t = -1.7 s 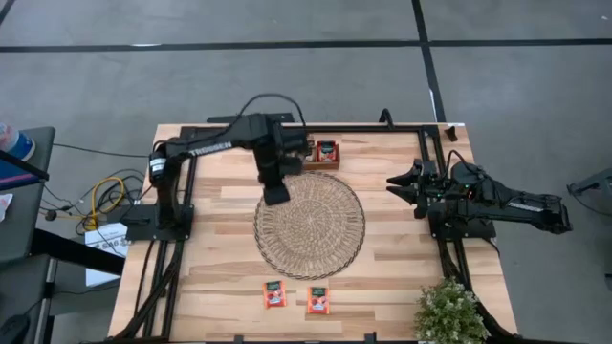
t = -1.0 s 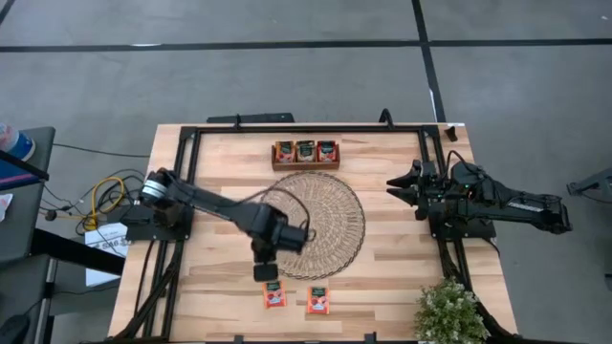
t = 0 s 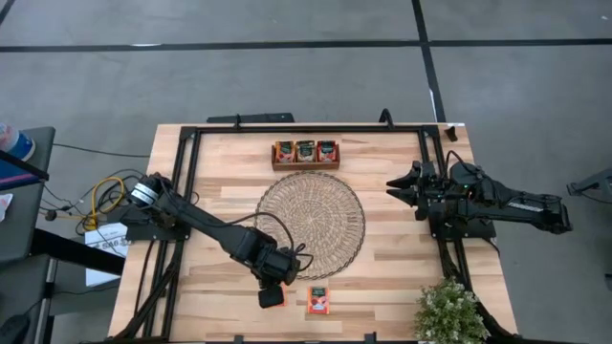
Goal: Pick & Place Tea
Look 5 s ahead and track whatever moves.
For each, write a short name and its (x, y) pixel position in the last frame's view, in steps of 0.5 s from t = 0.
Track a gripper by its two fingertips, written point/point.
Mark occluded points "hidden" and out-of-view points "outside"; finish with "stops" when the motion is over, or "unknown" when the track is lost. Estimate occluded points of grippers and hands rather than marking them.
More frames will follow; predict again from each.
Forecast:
robot's left gripper: (275, 279)/(276, 283) (273, 278)/(274, 285) (276, 269)/(280, 285) (273, 280)/(277, 297) (271, 278)/(274, 295) (269, 279)/(272, 296) (270, 284)/(271, 292) (269, 287)/(269, 288) (269, 287)/(269, 287) (268, 285)/(268, 285) (266, 283)/(266, 283)

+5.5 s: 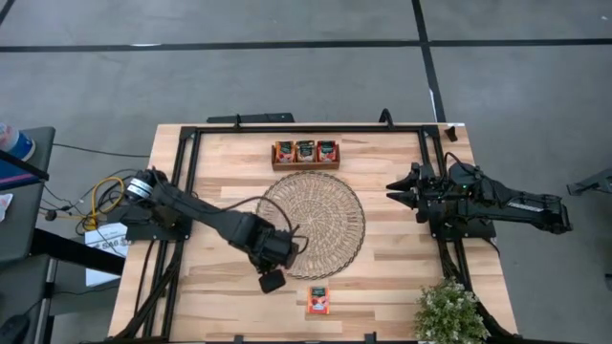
robot's left gripper: (270, 266)/(270, 266) (282, 237)/(282, 237) (283, 234)/(283, 234) (282, 227)/(286, 235) (270, 234)/(277, 244) (273, 240)/(281, 249) (276, 236)/(283, 245) (278, 239)/(283, 245) (280, 240)/(281, 241) stops

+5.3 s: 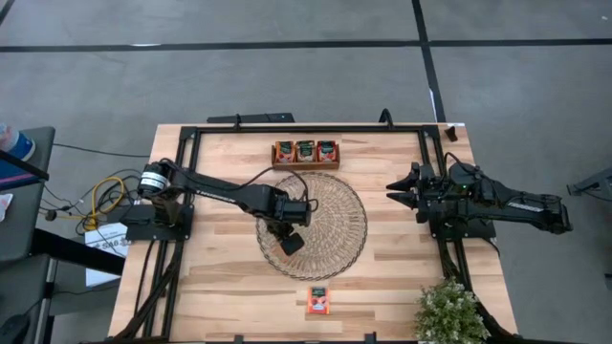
orange tea packet: (288, 243) hidden hidden hidden hidden hidden (284, 148) stops
robot's left gripper: (286, 234)/(286, 234) (287, 219)/(287, 219) (284, 177)/(284, 177) (276, 145)/(276, 145) (278, 142)/(278, 142) (285, 138)/(285, 138) (292, 139)/(292, 139) (292, 147)/(292, 147) (294, 145)/(294, 145) stops

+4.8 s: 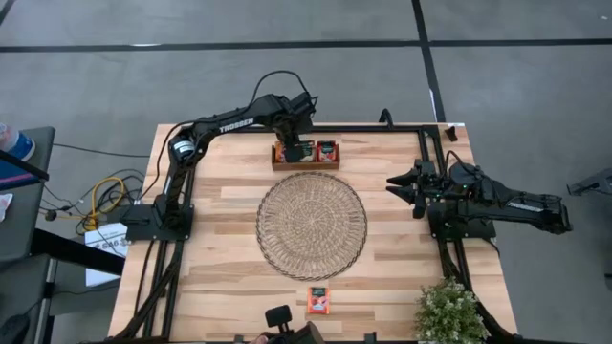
robot's left gripper: (294, 142)/(294, 142) (294, 142)/(294, 142) (294, 141)/(294, 141) (295, 140)/(295, 140) (294, 140)/(294, 140) (291, 132)/(292, 137) (297, 172)/(299, 177) (309, 243)/(309, 251) (310, 264)/(311, 275) (329, 277)/(331, 296) (324, 278)/(327, 297)

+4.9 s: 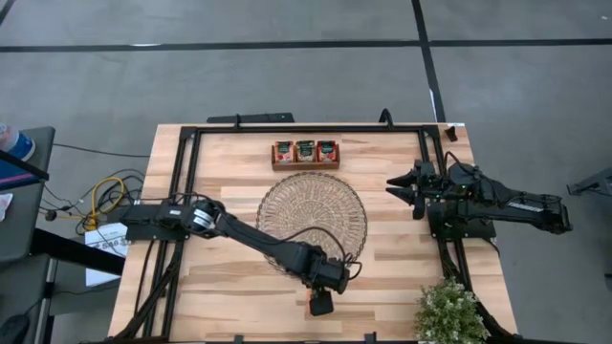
robot's left gripper: (324, 279)/(327, 297) (324, 280)/(325, 299) (319, 285)/(320, 303) (319, 286)/(321, 300) (319, 288)/(320, 300) (322, 289)/(323, 295) (325, 293)/(325, 295) (325, 295)/(325, 295) (326, 292)/(326, 292) (323, 274)/(323, 274) (305, 210)/(305, 210)

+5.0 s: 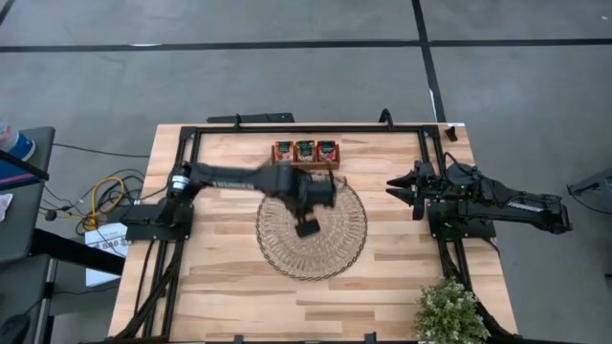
robot's left gripper: (305, 210)/(305, 210) (290, 154)/(290, 154) (285, 132)/(285, 132) (282, 141)/(282, 141) (283, 143)/(283, 143) (282, 146)/(282, 146) (282, 148)/(282, 148) (283, 146)/(283, 146) (284, 146)/(284, 146) (282, 140)/(282, 146) (275, 138)/(278, 147)

